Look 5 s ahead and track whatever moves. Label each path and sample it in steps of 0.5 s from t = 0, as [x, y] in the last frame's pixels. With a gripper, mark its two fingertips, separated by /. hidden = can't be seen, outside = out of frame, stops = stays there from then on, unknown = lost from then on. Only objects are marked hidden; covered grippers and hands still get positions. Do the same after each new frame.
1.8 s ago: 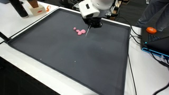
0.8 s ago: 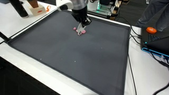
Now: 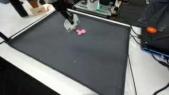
white dough scraper: [72, 23] [70, 21] [69, 21] [69, 20] [68, 19] [68, 18] [68, 18] [70, 18] [76, 15] [83, 8] [92, 3]
gripper: [72, 24]/[72, 24] [70, 22]/[70, 22] [69, 21]/[69, 21] [69, 20]/[69, 20] [69, 20]/[69, 20] [68, 19]/[69, 19] [68, 19]/[68, 19] [70, 18]/[70, 18] [76, 15]/[77, 15] [83, 10]/[83, 10] [89, 2]/[89, 2]

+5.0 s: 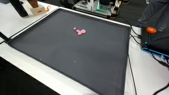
white dough scraper: [92, 3] [94, 2] [92, 5] [87, 14] [85, 20] [83, 26] [83, 28] [84, 30] [86, 31] [85, 31] [83, 29]
gripper: [89, 2]/[89, 2] outside [89, 3]/[89, 2] [86, 15]/[86, 15] [84, 22]/[84, 22] [82, 26]/[82, 26] [81, 28]/[82, 28] [82, 30]/[83, 29] [84, 31]/[84, 30] [84, 31]/[84, 31] [82, 29]/[82, 29]

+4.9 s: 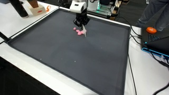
white dough scraper: [84, 30] [81, 28] [79, 25] [79, 22] [81, 18] [83, 14] [88, 12] [91, 16] [92, 22] [92, 26] [91, 28]
gripper: [82, 30]/[82, 30] [80, 27]/[80, 27] [77, 25]/[78, 25] [78, 22]/[78, 22] [79, 18]/[80, 18] [82, 14]/[83, 14] [88, 13]/[88, 13] [90, 16]/[91, 16] [91, 22]/[91, 22] [92, 25]/[92, 25] [91, 26]/[91, 26]

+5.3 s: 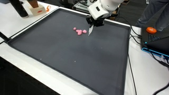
white dough scraper: [91, 30] [90, 30] [89, 31] [87, 32] [82, 31] [77, 30] [72, 26] [71, 24] [71, 22] stops
gripper: [90, 27]/[90, 27] [89, 28]/[90, 28] [89, 29]/[89, 29] [86, 29]/[87, 29] [83, 29]/[83, 29] [76, 28]/[77, 29] [71, 26]/[71, 26] [71, 24]/[71, 24] [72, 22]/[72, 22] [70, 22]/[71, 22] [70, 22]/[70, 22]

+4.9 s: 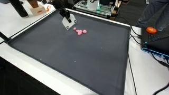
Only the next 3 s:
white dough scraper: [69, 22] [70, 22] [71, 23] [73, 20] [77, 17] [82, 11] [85, 7]
gripper: [70, 22]/[70, 22] [71, 23]/[71, 23] [71, 23]/[72, 23] [73, 21]/[73, 21] [76, 17]/[77, 17] [82, 9]/[83, 10] [84, 7]/[85, 8]

